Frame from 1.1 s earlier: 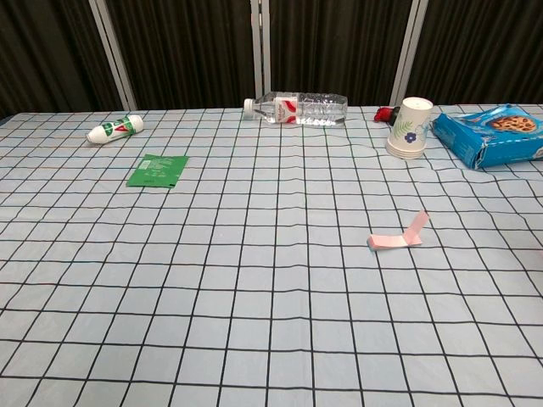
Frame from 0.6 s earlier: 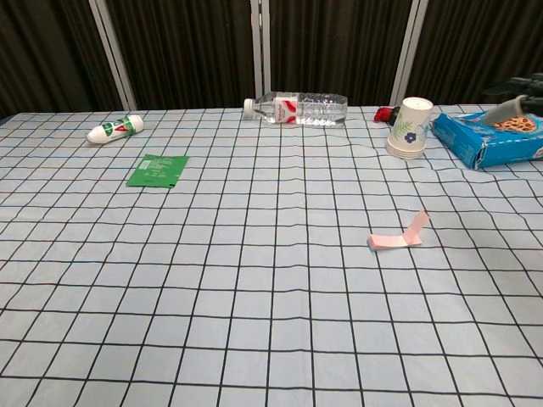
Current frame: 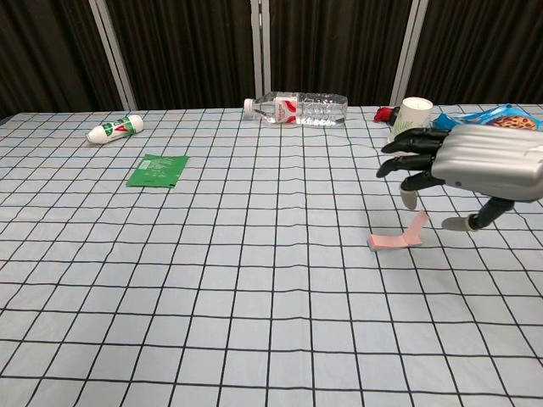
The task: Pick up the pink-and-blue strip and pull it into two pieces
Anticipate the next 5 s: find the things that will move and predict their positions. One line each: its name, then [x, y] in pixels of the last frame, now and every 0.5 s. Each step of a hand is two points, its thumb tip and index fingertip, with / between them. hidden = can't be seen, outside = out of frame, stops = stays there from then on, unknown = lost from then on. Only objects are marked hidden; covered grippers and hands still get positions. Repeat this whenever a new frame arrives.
pink paper strip: [402, 236] [402, 236] [400, 237] [382, 231] [329, 209] [284, 149] [263, 155] [263, 154] [261, 157] [260, 155] [260, 151]
light blue paper strip: [395, 244] [395, 244] [395, 243] [379, 237] [330, 215] [275, 169] [255, 174] [255, 174] [256, 178] [254, 178] [248, 176]
left robot hand: outside outside outside outside outside [137, 204]/[163, 144] [201, 204]/[217, 165] [229, 198]/[240, 170] [241, 196]/[247, 175] [242, 192]/[244, 177] [240, 187]/[240, 176]
right robot hand: [443, 224]/[411, 209] [431, 223]/[412, 215] [422, 220]/[419, 219] [399, 210]/[396, 208] [339, 170]/[337, 168] [291, 125]/[290, 123] [275, 127]/[275, 125] [273, 127]/[273, 125] [271, 129]/[270, 127] stops

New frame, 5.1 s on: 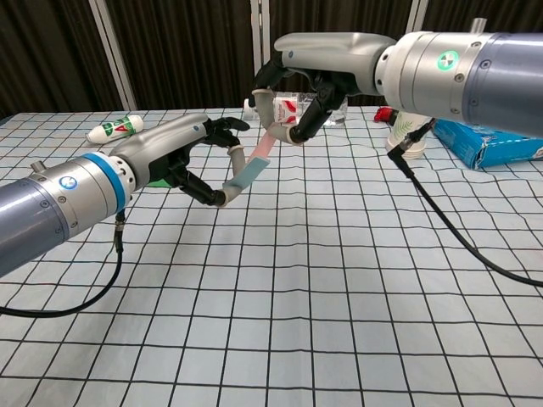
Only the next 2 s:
pink paper strip: [260, 150] [298, 120] [348, 133] [362, 198] [362, 198]
light blue paper strip: [247, 176] [207, 182] [187, 193] [194, 248] [194, 248]
left robot hand: [240, 187]/[239, 176] [201, 188]/[201, 181] [174, 186]/[176, 162] [150, 188]/[163, 100] outside
right robot hand: [269, 129]/[268, 125] [308, 101]/[306, 98] [371, 105]/[357, 85] [426, 131]/[367, 40] outside

